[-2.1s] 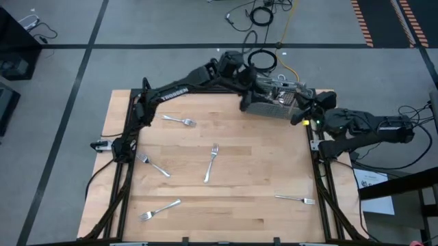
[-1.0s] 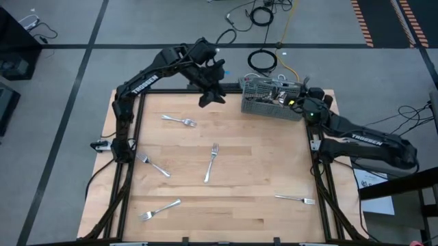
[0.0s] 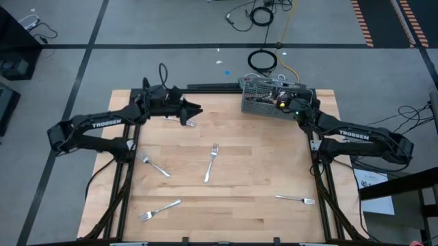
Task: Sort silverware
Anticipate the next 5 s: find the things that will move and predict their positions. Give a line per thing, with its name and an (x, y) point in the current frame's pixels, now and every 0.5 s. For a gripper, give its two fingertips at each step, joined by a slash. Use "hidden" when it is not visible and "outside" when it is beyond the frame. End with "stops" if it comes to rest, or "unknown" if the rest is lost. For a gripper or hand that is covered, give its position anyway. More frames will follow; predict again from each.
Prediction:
silver fork: (296, 199) (296, 199) (296, 199) (296, 199) (296, 199) (296, 199) (293, 198) (289, 198) (285, 197) (282, 150) (299, 111)
robot's left gripper: (201, 106)/(203, 110) (203, 106)/(205, 111) (209, 104)/(210, 110) (213, 105)/(213, 111) (213, 105)/(213, 110) (213, 105)/(214, 111) (214, 108)/(215, 113) (215, 110)/(215, 115) (214, 107)/(215, 112) (215, 101)/(215, 107) (215, 98)/(216, 103)
robot's right gripper: (289, 92)/(293, 92) (285, 86)/(291, 85) (263, 129)/(265, 125) (279, 181)/(281, 175) (295, 199)/(297, 192) (297, 201)/(298, 194) (294, 203)/(296, 196) (294, 202)/(294, 201) (291, 204)/(291, 204) (277, 140)/(277, 140) (300, 107)/(300, 107)

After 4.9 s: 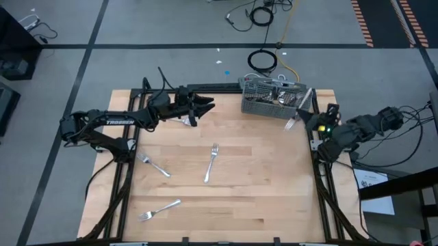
silver fork: (298, 110) (302, 115) (332, 85) (331, 83) (330, 80) (309, 85) (300, 85) hidden hidden hidden (285, 98)
robot's left gripper: (214, 99)/(215, 105) (215, 95)/(216, 101) (214, 94)/(216, 99) (215, 95)/(216, 101) (213, 88)/(215, 93) (213, 85)/(215, 91) (216, 92)/(218, 98) (216, 93)/(218, 99) (216, 93)/(218, 99) (216, 93)/(218, 99) (218, 106)/(219, 112)
robot's right gripper: (297, 109)/(297, 109) (300, 117)/(300, 117) (328, 88)/(328, 88) (335, 67)/(335, 67) (328, 79)/(328, 79) (310, 83)/(310, 83) (301, 85)/(301, 85) (295, 89)/(295, 89) (296, 89)/(294, 87) (300, 85)/(297, 81) (307, 78)/(306, 73)

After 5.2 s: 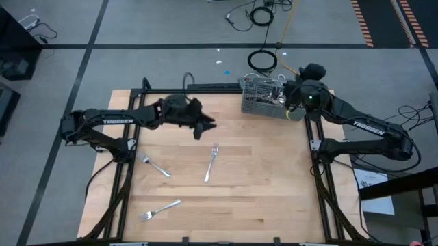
silver fork: (211, 163) (211, 163) (211, 163) (211, 163) (213, 163) (221, 148) (237, 129) (260, 116) (257, 190) (220, 233) (221, 226)
robot's left gripper: (216, 120)/(217, 125) (209, 148)/(213, 150) (205, 158)/(211, 160) (208, 161)/(214, 164) (209, 163)/(211, 165) (216, 150)/(216, 150) (239, 129)/(239, 130) (259, 111)/(259, 112) (270, 108)/(270, 108) (206, 128)/(206, 128) (199, 135)/(199, 135)
robot's right gripper: (296, 73)/(300, 68) (261, 84)/(265, 79) (257, 93)/(260, 88) (257, 99)/(260, 94) (257, 103)/(260, 98) (257, 102)/(260, 98) (267, 103)/(269, 99) (284, 107)/(285, 103) (282, 107)/(283, 98) (282, 128)/(282, 123) (278, 140)/(276, 133)

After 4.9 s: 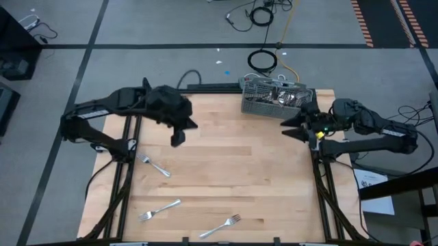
silver fork: (159, 210) (159, 210) (159, 210) (159, 210) (159, 210) (168, 206) (179, 201) (197, 185) (224, 150) (231, 131) (231, 130)
robot's left gripper: (199, 126)/(199, 126) (201, 181)/(201, 181) (198, 215)/(198, 215) (164, 213)/(164, 213) (161, 209)/(162, 214) (162, 205)/(163, 213) (167, 209)/(167, 210) (207, 189)/(207, 189) (232, 148)/(232, 148) (234, 125)/(234, 125) (235, 129)/(235, 128)
robot's right gripper: (280, 133)/(279, 126) (265, 153)/(264, 145) (260, 159)/(259, 150) (255, 169)/(255, 161) (252, 183)/(252, 175) (254, 191)/(253, 183) (257, 195)/(255, 186) (260, 181)/(259, 172) (266, 170)/(263, 159) (253, 154)/(253, 144) (234, 134)/(235, 128)

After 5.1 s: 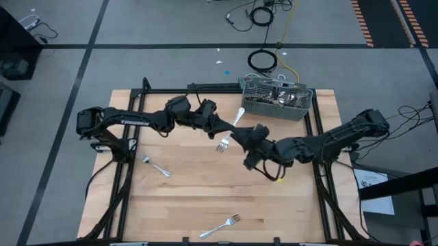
silver fork: (231, 130) (229, 128) (229, 129) (233, 127) (250, 117) (267, 106) (285, 95) (294, 90) (292, 93) (289, 96) (288, 97)
robot's left gripper: (235, 128)/(235, 128) (233, 127)/(233, 127) (233, 126)/(233, 126) (233, 127)/(233, 126) (226, 101)/(223, 99) (227, 97)/(225, 97) (227, 98)/(225, 98) (228, 99)/(225, 99) (226, 96)/(224, 95) (226, 95)/(224, 95) (220, 91)/(217, 92)
robot's right gripper: (230, 134)/(231, 128) (228, 136)/(227, 131) (224, 134)/(223, 130) (224, 131)/(224, 131) (255, 107)/(255, 107) (299, 88)/(299, 88) (294, 89)/(294, 89) (297, 81)/(297, 81) (294, 85)/(294, 85) (291, 89)/(296, 88) (284, 97)/(290, 94)

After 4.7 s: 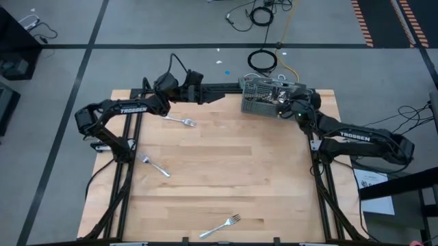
silver fork: (179, 121) (179, 121) (179, 121) (179, 121) (179, 121) (179, 121) (182, 121) (189, 120) (196, 119) (227, 115) (246, 90)
robot's left gripper: (225, 95)/(223, 95) (218, 89)/(214, 91) (212, 96)/(213, 100) (187, 108)/(187, 114) (184, 115)/(183, 120) (181, 118)/(180, 124) (184, 121)/(183, 125) (186, 123)/(186, 124) (200, 120)/(200, 121) (230, 114)/(230, 115) (247, 90)/(247, 90)
robot's right gripper: (287, 93)/(293, 91) (285, 99)/(291, 96) (287, 96)/(293, 93) (271, 97)/(275, 92) (266, 106)/(269, 99) (266, 108)/(268, 102) (266, 108)/(269, 101) (266, 107)/(268, 101) (268, 104)/(270, 98) (269, 104)/(271, 97) (278, 98)/(280, 92)

